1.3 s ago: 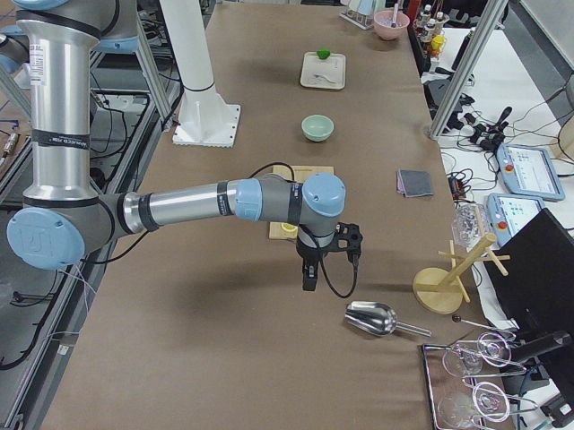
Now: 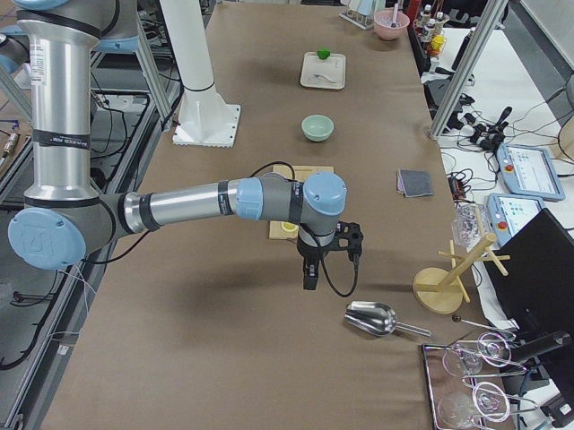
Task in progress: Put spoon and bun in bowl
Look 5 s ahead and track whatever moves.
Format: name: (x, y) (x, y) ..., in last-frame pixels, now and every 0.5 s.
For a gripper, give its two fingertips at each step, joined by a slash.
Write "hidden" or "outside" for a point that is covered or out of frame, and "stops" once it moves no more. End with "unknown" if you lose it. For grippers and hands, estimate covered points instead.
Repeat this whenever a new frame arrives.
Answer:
robot's left gripper: outside outside outside (340, 3)/(334, 8) (338, 40)/(330, 45) (331, 69)/(322, 76) (329, 72)/(321, 79) (326, 72)/(319, 79) (325, 73)/(318, 80) stops
robot's right gripper: (308, 255)/(308, 285) (308, 255)/(307, 285) (310, 254)/(309, 284) (312, 251)/(312, 281) (314, 244)/(315, 274) (322, 236)/(325, 267) (325, 240)/(328, 270) (326, 237)/(329, 268) stops

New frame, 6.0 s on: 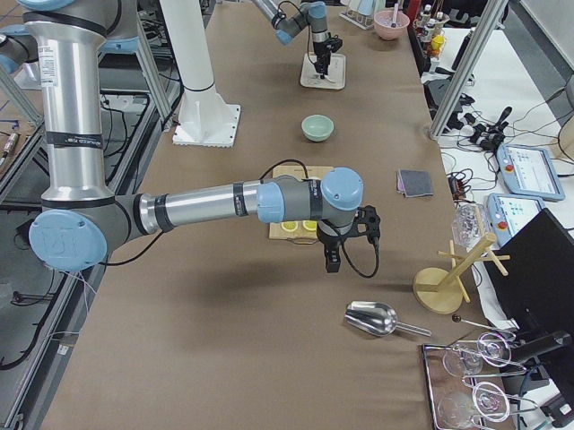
white spoon: (324, 78) (329, 76) (334, 75) (338, 75) (334, 84) (328, 92) (322, 100) (317, 107) hidden hidden hidden
white bun: hidden hidden hidden (313, 184) (313, 184) (313, 184) (313, 184) (314, 182) (318, 174) (322, 166) (326, 152)
robot's left gripper: (322, 79)/(318, 83) (320, 80)/(318, 81) (320, 75)/(319, 76) (327, 78)/(326, 79) (322, 91)/(321, 92) (315, 102)/(314, 104) (311, 107)/(310, 108) (307, 112)/(306, 113) (306, 121)/(304, 122) (308, 121)/(306, 123) (324, 104)/(317, 112)
robot's right gripper: (326, 236)/(330, 266) (326, 236)/(329, 267) (330, 226)/(333, 256) (332, 192)/(335, 217) (317, 168)/(319, 187) (311, 164)/(313, 181) (313, 172)/(315, 188) (315, 178)/(316, 187) (322, 170)/(322, 175) (325, 162)/(325, 164) (326, 151)/(326, 153)

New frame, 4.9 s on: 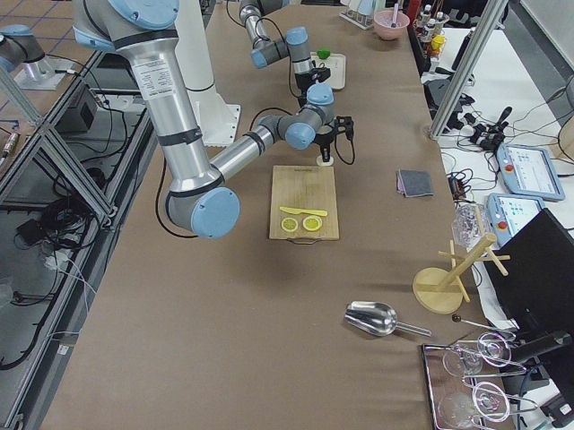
white bun: (325, 160) (329, 133) (327, 128) (324, 128) stops
robot's left gripper: (317, 112)/(311, 118) (344, 77)/(337, 86) (358, 42)/(356, 51) (358, 35)/(356, 44) (354, 35)/(352, 44) (355, 24)/(354, 31) (341, 12)/(342, 18) outside outside outside outside
robot's right gripper: (326, 157)/(326, 159) (328, 131)/(328, 134) (327, 117)/(327, 119) (322, 110)/(323, 119) (323, 106)/(325, 122) (341, 150)/(349, 167) (360, 203)/(369, 224) (345, 256)/(353, 286) (328, 272)/(334, 304) (318, 279)/(322, 312) (314, 283)/(318, 315)

